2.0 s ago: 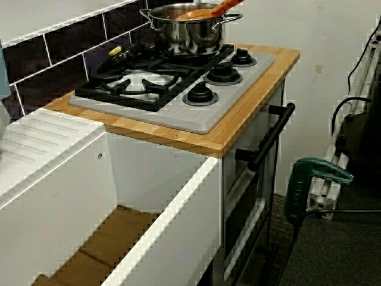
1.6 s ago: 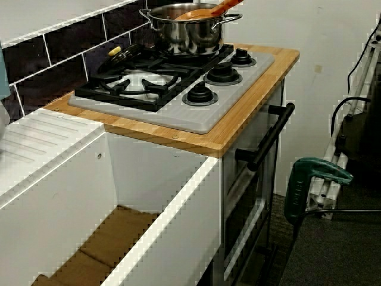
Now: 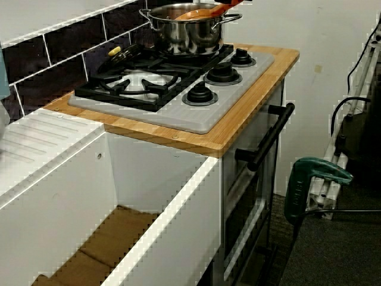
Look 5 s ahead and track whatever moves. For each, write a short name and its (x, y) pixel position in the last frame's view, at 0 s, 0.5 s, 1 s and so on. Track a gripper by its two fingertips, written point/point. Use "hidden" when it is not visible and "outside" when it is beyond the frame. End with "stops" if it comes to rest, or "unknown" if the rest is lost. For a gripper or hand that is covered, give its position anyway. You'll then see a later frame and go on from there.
orange toy frying pan: (202, 14) (202, 14) (202, 14) (202, 14) (200, 13) (198, 12) (190, 9) (181, 5) (171, 2) (159, 3) (159, 12)
black robot gripper: (225, 5)/(246, 0) (224, 8)/(245, 3) (222, 11)/(244, 7) (221, 15)/(243, 10) (220, 13)/(239, 8) (221, 9)/(235, 5) outside outside outside (188, 3)/(198, 0) (189, 7)/(199, 4)

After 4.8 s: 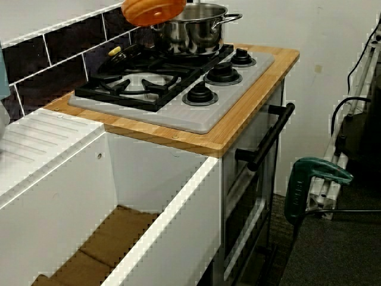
orange toy frying pan: (158, 7) (160, 19) (161, 31) (159, 36) (153, 36) (148, 37) (145, 39) (142, 41) (151, 47) (173, 60) (186, 69)
black robot gripper: (188, 3)/(198, 0) (189, 14)/(201, 10) (191, 25)/(203, 20) (187, 30)/(200, 24) (180, 31)/(194, 24) (174, 32)/(188, 24) (171, 35)/(186, 28) (169, 38)/(183, 31) (169, 41)/(185, 32) (169, 44)/(190, 33) (168, 49)/(193, 36)

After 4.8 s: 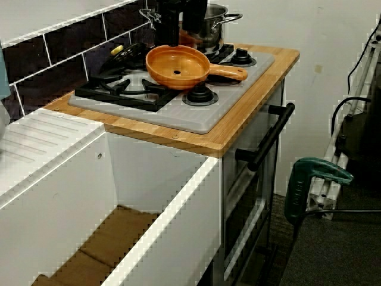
orange toy frying pan: (186, 69) (186, 69) (186, 69) (186, 69) (186, 69) (186, 69) (187, 68) (190, 68) (190, 60) (186, 43) (181, 25)
black robot gripper: (168, 46)/(193, 33) (168, 53)/(193, 40) (167, 61)/(191, 48) (163, 69)/(186, 55) (158, 78)/(182, 63) (158, 85)/(178, 71) (160, 87)/(176, 76) (164, 84)/(174, 76) (164, 74)/(171, 69) (157, 55)/(164, 49) (150, 35)/(157, 30)

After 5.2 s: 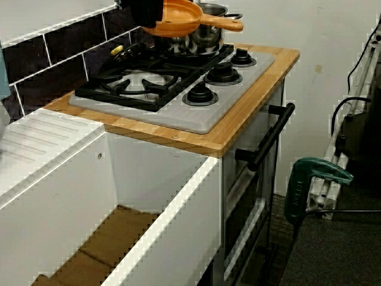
orange toy frying pan: (180, 18) (167, 23) (154, 28) (149, 35) (149, 44) (150, 53) (151, 62) (151, 65) stops
black robot gripper: (148, 27)/(155, 22) (133, 32)/(140, 26) (119, 36)/(126, 30) (115, 43)/(121, 37) (117, 52)/(123, 46) (118, 60)/(126, 54) (116, 67)/(130, 58) (113, 70)/(134, 58) (120, 66)/(145, 51) (143, 52)/(166, 39) (166, 39)/(187, 26)

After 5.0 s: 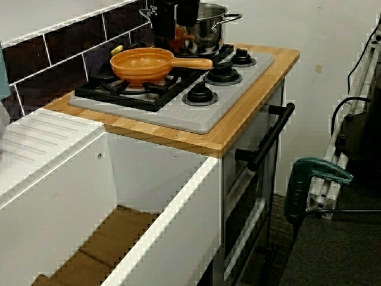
orange toy frying pan: (151, 65) (151, 65) (151, 65) (151, 65) (151, 65) (151, 65) (151, 65) (158, 63) (161, 58) (159, 48) (157, 43)
black robot gripper: (166, 39)/(187, 26) (172, 45)/(193, 33) (178, 52)/(198, 40) (184, 58)/(204, 47) (185, 64)/(205, 52) (186, 70)/(205, 57) (186, 75)/(205, 62) (190, 76)/(205, 66) (193, 73)/(205, 65) (192, 65)/(205, 56) (190, 60)/(203, 51)

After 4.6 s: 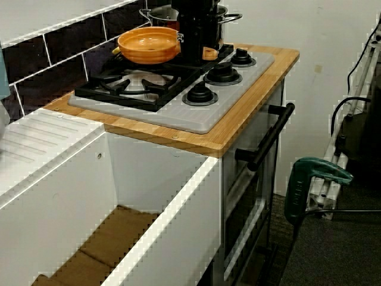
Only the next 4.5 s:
orange toy frying pan: (158, 46) (157, 42) (155, 38) (155, 29) (154, 17) (159, 12) (164, 7) (169, 3) (172, 2) (175, 1)
black robot gripper: (192, 63)/(205, 55) (190, 59)/(203, 51) (187, 54)/(201, 46) (185, 45)/(200, 38) (183, 33)/(199, 27) (185, 28)/(201, 23) (187, 22)/(202, 19) (190, 17)/(205, 15) (191, 13)/(206, 12) (192, 9)/(207, 10)

